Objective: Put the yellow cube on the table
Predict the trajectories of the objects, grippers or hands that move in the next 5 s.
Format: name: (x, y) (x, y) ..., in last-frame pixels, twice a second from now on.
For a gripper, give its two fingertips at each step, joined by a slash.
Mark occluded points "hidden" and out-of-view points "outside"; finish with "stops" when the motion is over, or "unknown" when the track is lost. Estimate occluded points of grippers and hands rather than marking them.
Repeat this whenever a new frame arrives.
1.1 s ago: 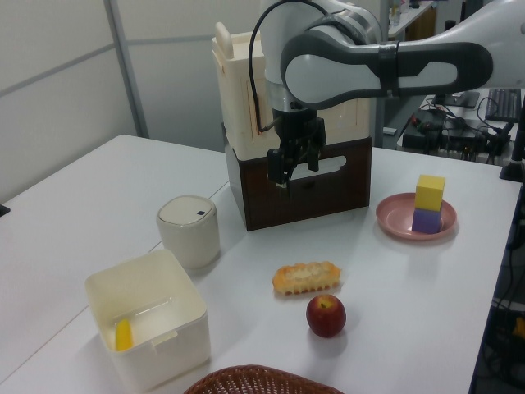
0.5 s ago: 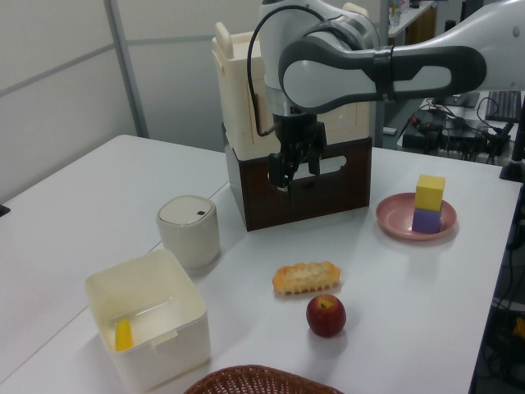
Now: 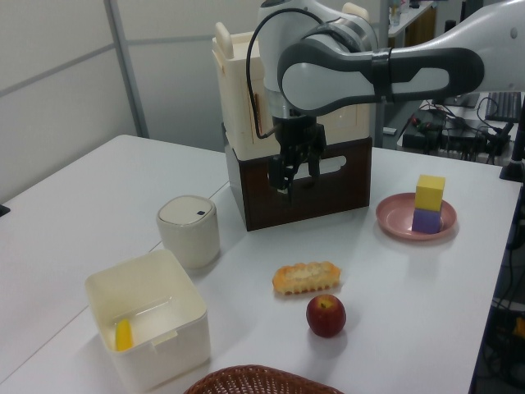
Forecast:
gripper: (314, 177)/(289, 200) (314, 181)/(289, 205) (312, 190)/(287, 214) (310, 190)/(288, 215) (310, 190)/(290, 215) (349, 160)/(328, 181) (414, 136)/(399, 154) (437, 151)/(424, 166) (436, 173)/(426, 190) (438, 174)/(430, 191) (434, 185)/(427, 202)

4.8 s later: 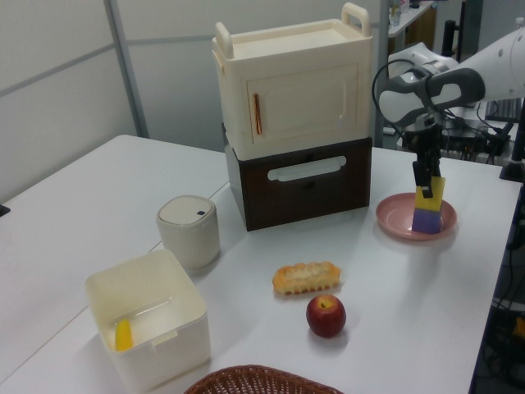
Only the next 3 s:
yellow cube: (430, 193) (429, 194) (409, 189) (399, 228) (388, 242) (382, 248) (382, 248)
gripper: (437, 179)/(430, 196) (433, 192)/(428, 203) (412, 187)/(408, 198) (379, 198)/(369, 216) (338, 206)/(320, 230) (326, 184)/(305, 210) unknown

